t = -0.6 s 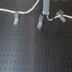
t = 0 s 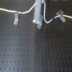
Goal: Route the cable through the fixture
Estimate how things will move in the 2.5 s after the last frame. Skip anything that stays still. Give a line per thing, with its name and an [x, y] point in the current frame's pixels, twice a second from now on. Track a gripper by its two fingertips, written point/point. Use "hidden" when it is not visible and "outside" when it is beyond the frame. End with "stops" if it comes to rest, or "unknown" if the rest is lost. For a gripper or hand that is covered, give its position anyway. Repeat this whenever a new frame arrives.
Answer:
white cable with colored bands: [35, 5] [35, 2] [36, 2] [36, 5] [36, 7] [36, 9]
robot gripper: [43, 3]/[43, 2] [39, 5]/[40, 4] [38, 7]/[39, 5] [38, 9]/[39, 7] [37, 12]/[38, 10] [37, 14]/[38, 12]

